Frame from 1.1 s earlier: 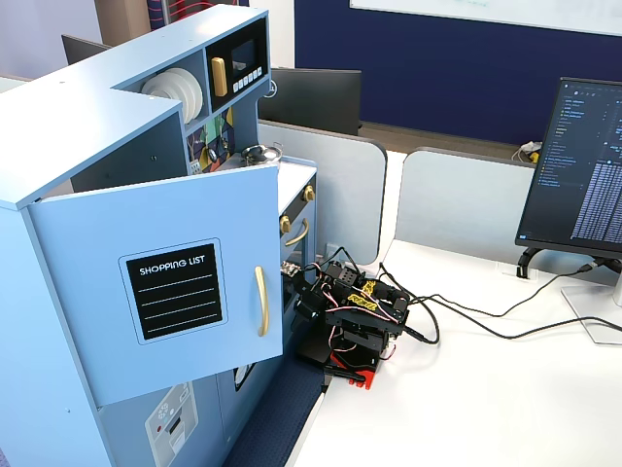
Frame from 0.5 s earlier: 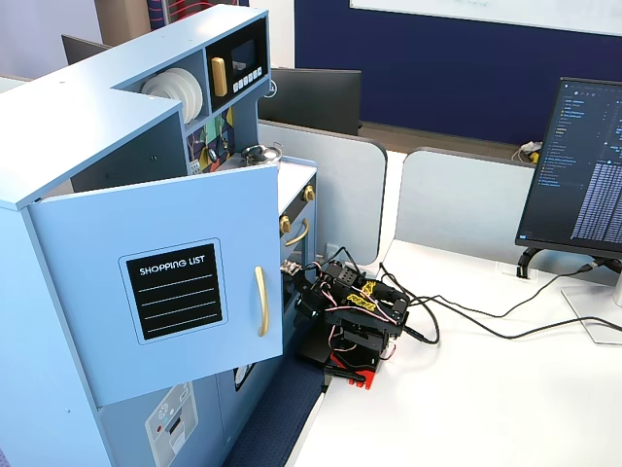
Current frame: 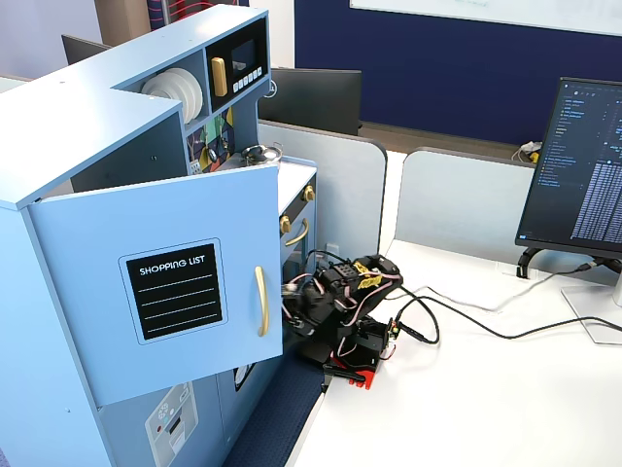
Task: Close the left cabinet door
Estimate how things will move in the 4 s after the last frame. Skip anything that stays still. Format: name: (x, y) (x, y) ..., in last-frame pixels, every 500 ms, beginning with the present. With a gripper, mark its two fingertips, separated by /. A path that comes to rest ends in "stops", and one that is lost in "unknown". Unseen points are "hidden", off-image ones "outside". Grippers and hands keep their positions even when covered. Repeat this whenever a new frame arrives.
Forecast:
blue cabinet door with shopping list: (166, 280) (166, 280) (163, 275) (160, 270) (152, 265) (137, 258) (125, 252) stops
black robot gripper: (283, 353)/(277, 347) (325, 377)/(312, 369) (290, 371)/(281, 363) (255, 365)/(250, 357) (236, 354)/(233, 346) (239, 335)/(237, 326) (248, 321)/(246, 312) (277, 325)/(274, 320) (294, 328)/(291, 325)

